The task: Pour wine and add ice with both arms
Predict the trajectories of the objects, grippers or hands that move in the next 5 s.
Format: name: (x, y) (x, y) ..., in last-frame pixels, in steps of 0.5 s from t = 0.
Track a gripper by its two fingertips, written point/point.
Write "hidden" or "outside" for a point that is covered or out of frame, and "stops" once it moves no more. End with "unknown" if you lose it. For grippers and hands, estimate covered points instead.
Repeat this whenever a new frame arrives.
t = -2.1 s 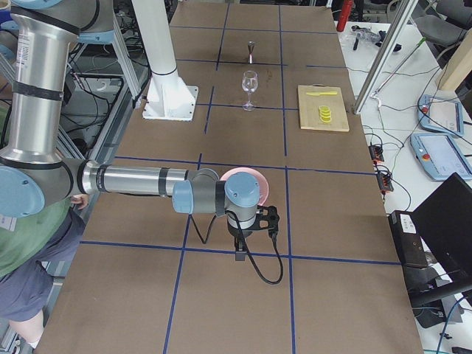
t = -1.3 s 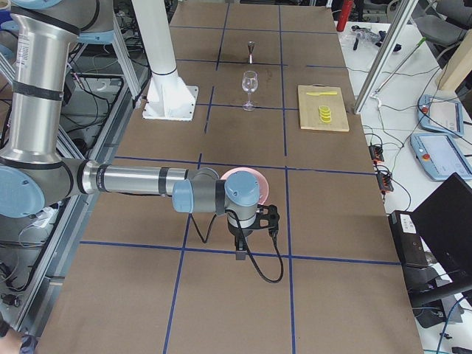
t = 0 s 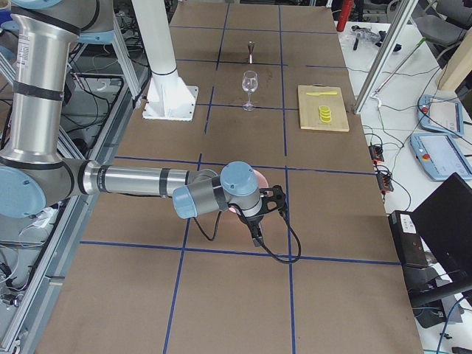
robot's left gripper: outside outside (278, 9)/(272, 14) (270, 21)/(265, 27) (261, 30)/(257, 38) (255, 39)/(252, 46) (254, 46)/(252, 54) (254, 50)/(252, 58) (255, 53)/(254, 57) stops

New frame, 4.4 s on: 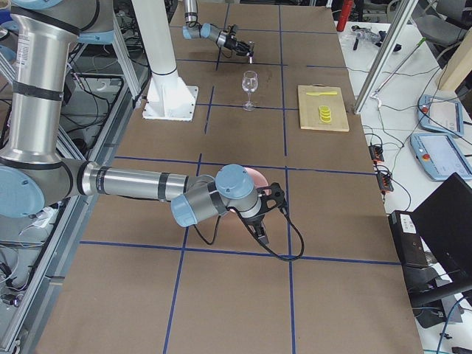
steel jigger: (251, 52) (251, 50) (251, 47) (252, 45) (255, 48) (258, 51) (258, 57) (259, 63) stops
robot's left gripper: (255, 54)/(254, 56) (255, 53)/(255, 55) (256, 51)/(255, 52) (257, 45)/(256, 47) (261, 47)/(260, 49) (263, 53)/(262, 55) (264, 60)/(263, 62) (264, 65)/(262, 68) (264, 64)/(262, 68) stops

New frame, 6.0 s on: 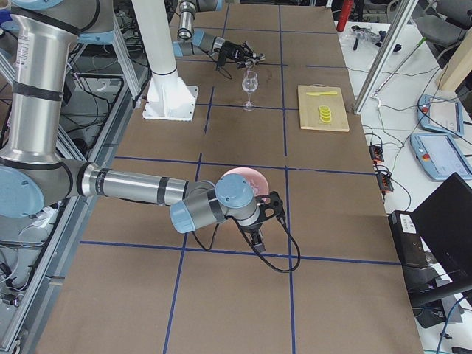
steel jigger: (256, 60) (256, 60) (255, 60) (255, 55) (254, 51) (251, 44) (249, 36) (247, 36) (248, 38) (249, 42) (250, 44)
robot's left gripper: (261, 60)/(260, 63) (261, 59)/(260, 63) (261, 59)/(260, 63) (260, 54)/(260, 57) (260, 50)/(259, 54) (257, 43)/(256, 47) (255, 38)/(253, 41) (253, 35)/(252, 38) (250, 45)/(249, 46) (253, 45)/(252, 46) (255, 47)/(254, 48)

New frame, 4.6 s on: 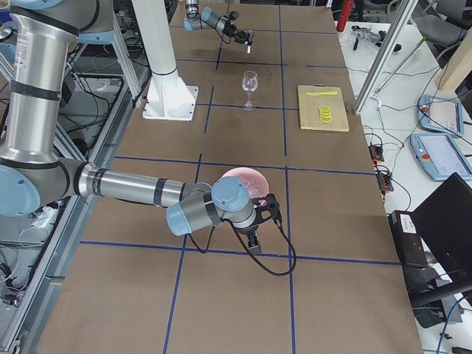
steel jigger: (249, 42) (251, 45) (250, 47) (249, 49) stops
robot's left gripper: (254, 45)/(253, 46) (255, 47)/(254, 49) (255, 49)/(254, 51) (254, 51)/(253, 53) (253, 53)/(252, 55) (253, 53)/(252, 55) (253, 52)/(251, 56) (253, 48)/(249, 56) (255, 41)/(252, 48) (256, 36)/(253, 43) (266, 32)/(261, 39)

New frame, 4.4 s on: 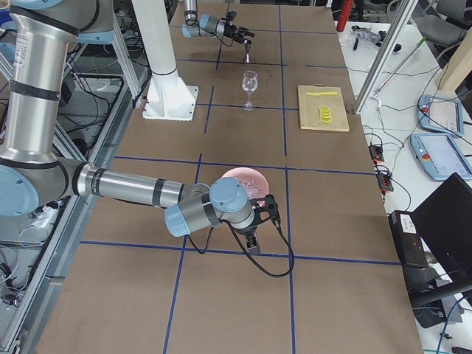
robot's left gripper: (256, 37)/(253, 43) (263, 33)/(259, 40) (280, 22)/(274, 31) (295, 1)/(290, 11) outside outside outside stops
robot's right gripper: (251, 222)/(257, 247) (251, 222)/(257, 247) (252, 222)/(257, 247) (252, 221)/(258, 246) (252, 222)/(257, 247) (251, 223)/(257, 248) (252, 223)/(257, 248) (257, 206)/(262, 231) (255, 175)/(260, 197) (247, 174)/(250, 195) (246, 177)/(248, 195)

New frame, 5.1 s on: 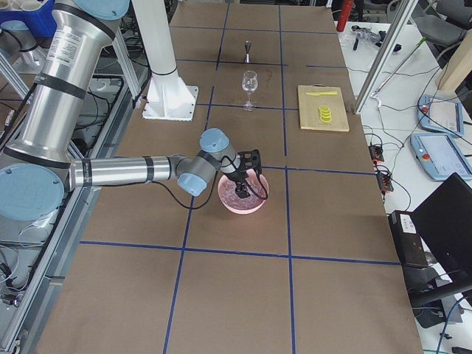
clear ice cube: (246, 198) (246, 198) (246, 198) (247, 192) (248, 181) (264, 139) (264, 107) (260, 82) (255, 78) (250, 76) (250, 79)
robot's right gripper: (247, 178)/(248, 196) (248, 183)/(249, 197) (250, 186)/(251, 198) (250, 189)/(250, 195) (251, 173)/(252, 178) (266, 134)/(267, 139) (271, 99)/(272, 104) (261, 77)/(261, 81) (254, 73)/(255, 77) (251, 73)/(251, 77) (250, 68)/(250, 79)

